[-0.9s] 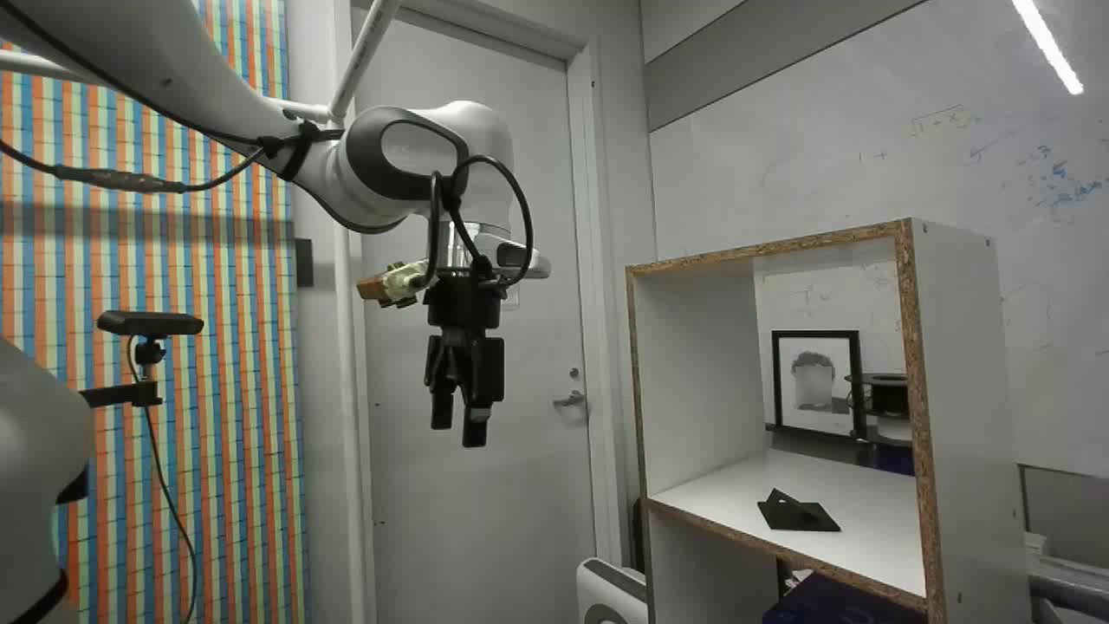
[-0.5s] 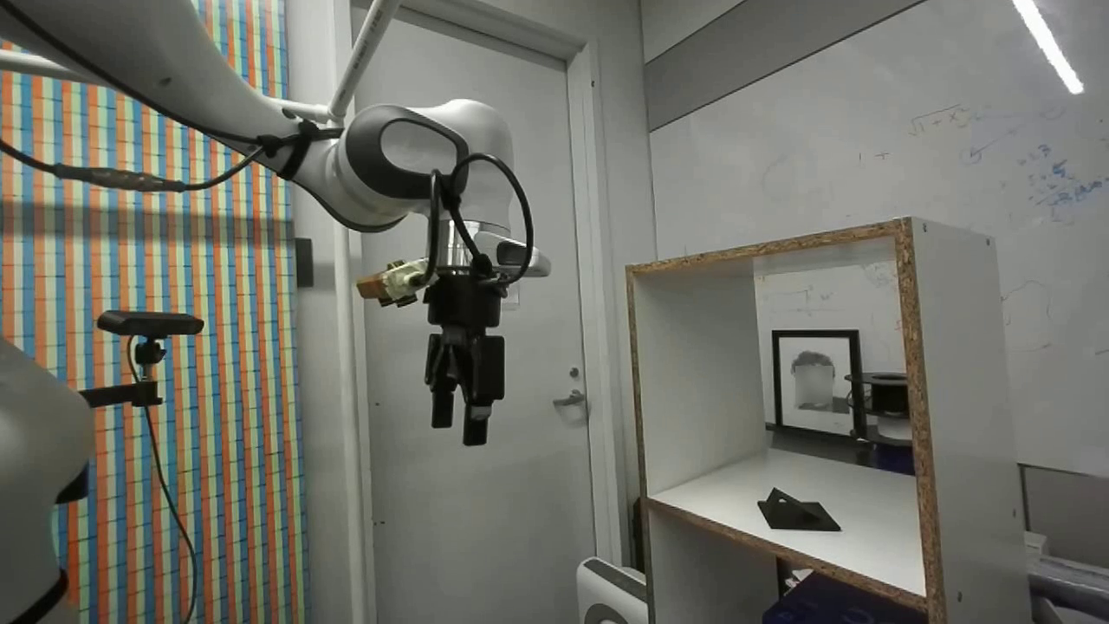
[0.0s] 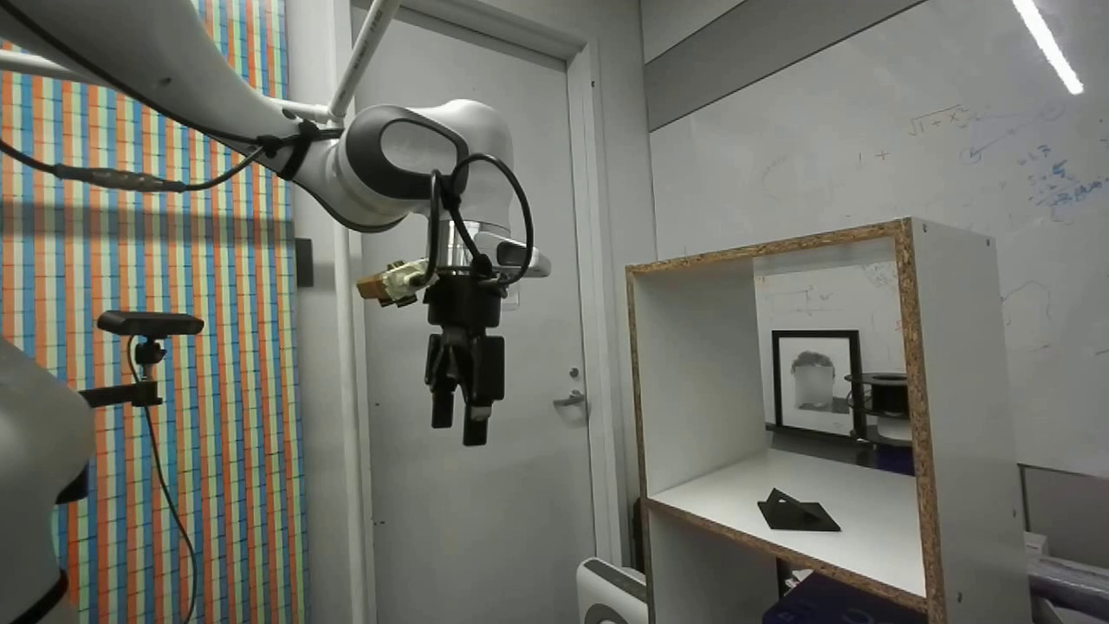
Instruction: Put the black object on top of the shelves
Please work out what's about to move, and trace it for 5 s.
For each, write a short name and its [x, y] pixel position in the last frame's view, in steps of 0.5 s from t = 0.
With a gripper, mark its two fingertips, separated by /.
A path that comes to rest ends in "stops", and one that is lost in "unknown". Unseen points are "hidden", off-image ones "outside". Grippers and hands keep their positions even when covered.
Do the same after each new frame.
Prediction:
black angular bracket: [797, 513] [797, 513] [797, 513] [797, 513] [797, 513] [797, 513] [789, 508] [766, 504] [759, 500] [773, 491] [786, 482]
gripper: [477, 443]/[445, 429] [508, 442]/[467, 431] [641, 443]/[588, 431] [725, 485]/[677, 454] [785, 496]/[739, 458] [820, 495]/[778, 452] [789, 493]/[754, 451] [779, 508]/[752, 465] [775, 535]/[748, 486] [791, 535]/[775, 508] [824, 525]/[808, 500]

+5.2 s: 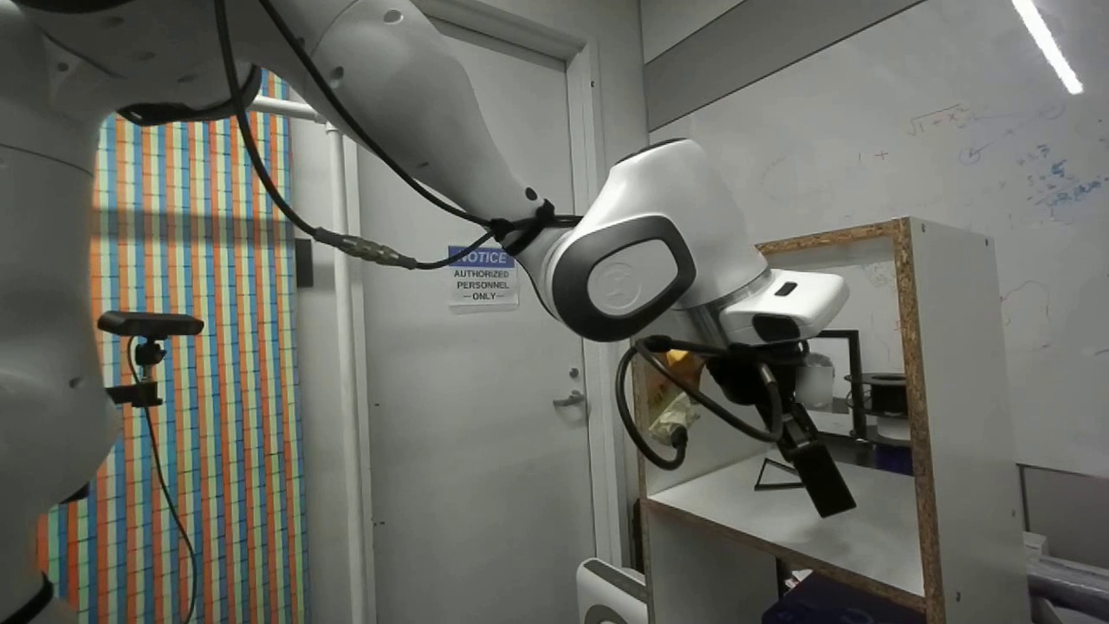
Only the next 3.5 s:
black angular bracket: [792, 478] [732, 433] [728, 309] [728, 180] [768, 138] [823, 186] [824, 234] [814, 236]
gripper: [835, 512]/[818, 487] [776, 470]/[762, 447] [727, 313]/[714, 300] [751, 128]/[740, 117] [840, 144]/[828, 129] [872, 185]/[862, 170] [852, 240]/[831, 208] [785, 214]/[761, 190]

